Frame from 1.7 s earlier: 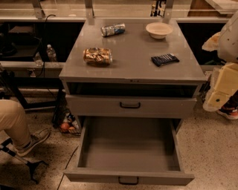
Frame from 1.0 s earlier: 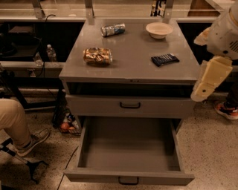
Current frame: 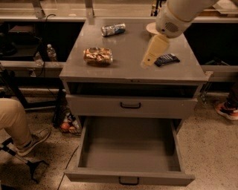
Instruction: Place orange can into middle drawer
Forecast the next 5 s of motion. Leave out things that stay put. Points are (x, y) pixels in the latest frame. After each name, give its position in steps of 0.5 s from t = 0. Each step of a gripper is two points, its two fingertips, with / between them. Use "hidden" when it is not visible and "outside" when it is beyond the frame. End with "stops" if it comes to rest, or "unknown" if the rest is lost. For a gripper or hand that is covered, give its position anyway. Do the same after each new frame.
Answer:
orange can: (98, 56) (98, 56) (98, 56) (98, 56) (98, 56) (98, 56) (98, 56) (98, 56) (98, 57) (100, 57) (108, 59)
robot gripper: (145, 66)/(157, 26) (135, 67)/(145, 28) (125, 67)/(133, 31) (115, 69)/(122, 34) (107, 69)/(112, 37) (102, 69)/(106, 38) (99, 69)/(104, 39) (98, 68)/(103, 41) (99, 66)/(102, 47) (102, 65)/(105, 51) (111, 67)/(114, 52)

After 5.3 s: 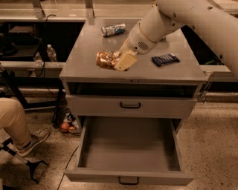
orange can: (113, 61) (116, 65) (121, 78) (126, 98) (128, 110) (128, 118) (128, 129) (122, 140) (118, 142) (117, 141) (116, 141)
robot gripper: (117, 68)/(120, 52) (120, 72)/(123, 56) (125, 87)/(128, 70) (129, 107)/(132, 90) (131, 119)/(134, 103) (131, 127)/(135, 112) (129, 138)/(133, 124) (124, 149)/(128, 136) (117, 151)/(123, 139) (116, 150)/(122, 138) (114, 149)/(121, 138)

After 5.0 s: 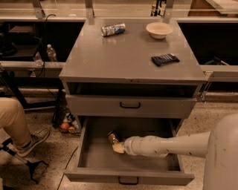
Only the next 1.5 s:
orange can: (116, 141) (117, 143) (122, 144) (126, 143)
robot gripper: (114, 149)/(121, 138) (112, 150)/(120, 136) (115, 151)/(125, 132) (120, 151)/(131, 131)

